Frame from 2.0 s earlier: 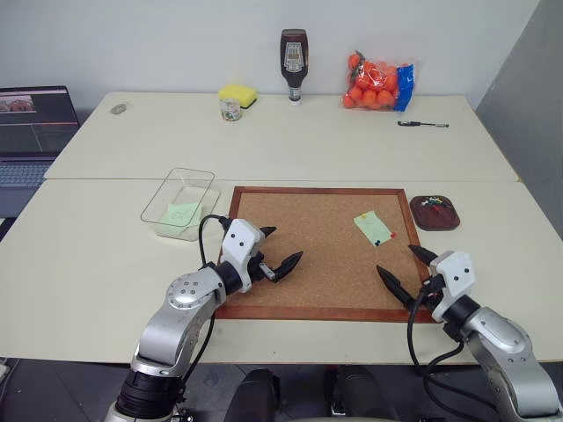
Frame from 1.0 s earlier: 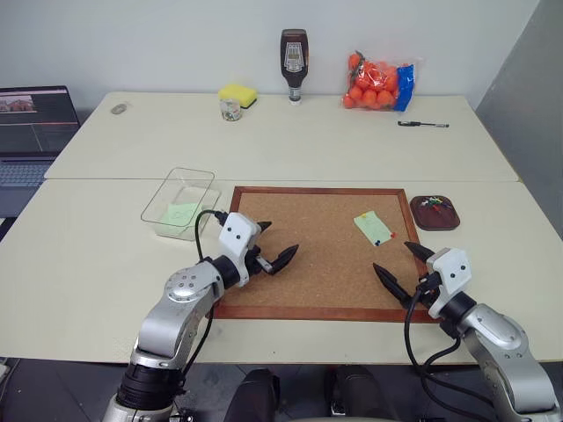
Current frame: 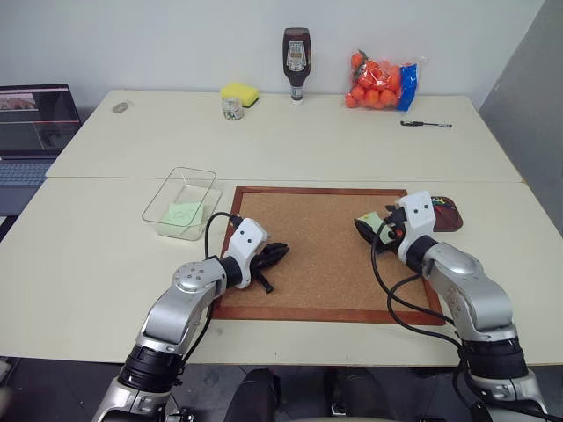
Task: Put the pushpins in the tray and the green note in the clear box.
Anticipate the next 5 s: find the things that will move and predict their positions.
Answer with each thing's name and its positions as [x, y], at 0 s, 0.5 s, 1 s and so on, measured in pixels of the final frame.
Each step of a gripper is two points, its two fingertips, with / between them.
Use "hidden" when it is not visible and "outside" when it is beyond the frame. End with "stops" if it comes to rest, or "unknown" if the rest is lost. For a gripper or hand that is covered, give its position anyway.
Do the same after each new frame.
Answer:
yellow pushpin: [367, 217] [367, 217] [367, 217] [367, 217] [367, 216] [369, 209] [372, 203] [395, 194] [415, 201] [428, 206] [428, 208]
right gripper: [355, 220]/[385, 206] [351, 221]/[378, 209] [354, 221]/[377, 211] [357, 221]/[375, 213] [361, 219]/[374, 212] [365, 211]/[374, 206] [369, 203]/[375, 199] [393, 193]/[396, 190] [413, 200]/[417, 198] [421, 209]/[431, 203] [410, 218]/[424, 212]

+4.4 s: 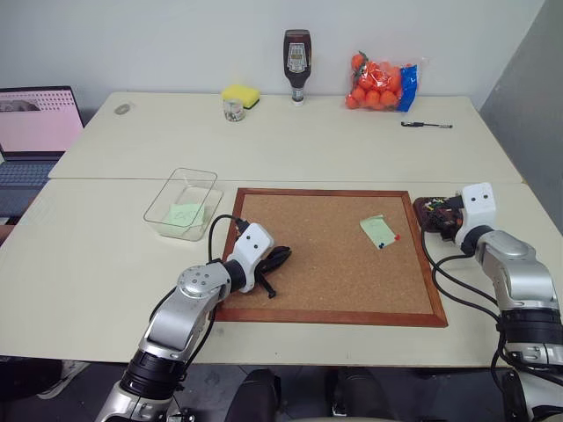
red pushpin: [397, 236] hidden hidden hidden hidden hidden hidden hidden hidden hidden [457, 220]
right gripper: [423, 207]/[433, 201] [412, 217]/[425, 210] [401, 226]/[418, 219] [392, 234]/[407, 228] [393, 235]/[397, 232] [398, 226]/[401, 223] [425, 205]/[428, 202] [442, 215]/[446, 212] [433, 217]/[448, 209] [402, 221]/[420, 211] [377, 240]/[391, 231]

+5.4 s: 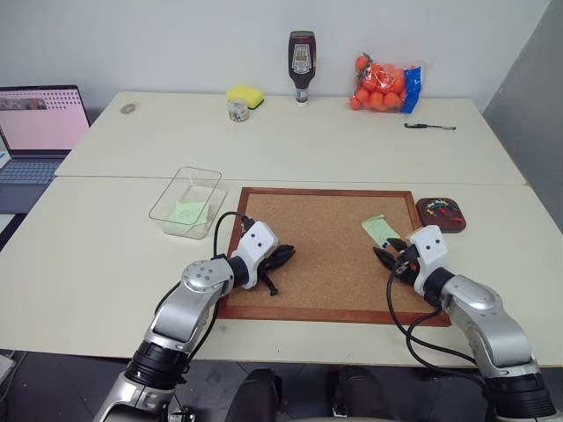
blue pushpin: [385, 245] [385, 245] [399, 221] [369, 210] [362, 207] [358, 207] [358, 207] [359, 193] hidden hidden hidden
green note: [381, 231] [381, 231] [395, 209] [364, 196] [356, 193] [354, 193] [353, 192] [348, 190] [338, 199] [328, 208] [298, 198]
left gripper: [294, 246]/[296, 251] [294, 246]/[296, 251] [294, 246]/[295, 251] [302, 218]/[312, 223] [347, 197]/[351, 200] [351, 185]/[355, 186] [343, 186]/[346, 188] [340, 191]/[343, 193] [331, 194]/[334, 195] [322, 197]/[324, 198] [292, 184]/[294, 186]
right gripper: [373, 247]/[387, 238] [381, 244]/[384, 242] [396, 220]/[398, 217] [366, 209]/[369, 207] [359, 206]/[362, 203] [355, 206]/[357, 203] [355, 206]/[357, 202] [356, 192]/[359, 188] [389, 200]/[392, 197] [422, 209]/[425, 205] [411, 210]/[421, 200]

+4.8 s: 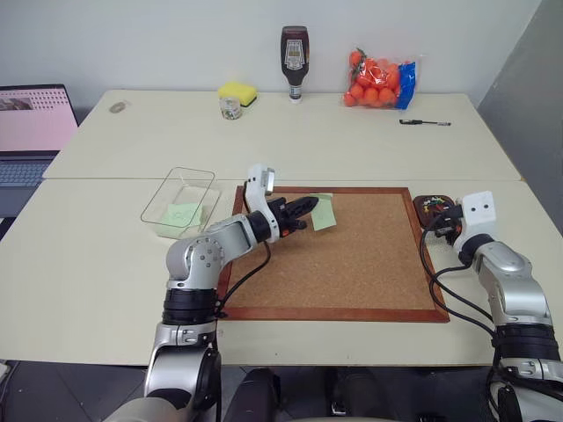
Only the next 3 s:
green note: [322, 212] [262, 178] [201, 143] [172, 187] [173, 182] [185, 203] [186, 207]
left gripper: [317, 198]/[318, 200] [254, 164]/[257, 166] [192, 129]/[195, 132] [165, 175]/[168, 177] [179, 173]/[184, 172] [170, 186]/[201, 182] [174, 176]/[210, 172]
right gripper: [431, 215]/[441, 207] [381, 204]/[392, 191] [332, 194]/[344, 176] [287, 215]/[294, 193] [285, 215]/[293, 193] [286, 212]/[294, 191] [288, 209]/[296, 187]

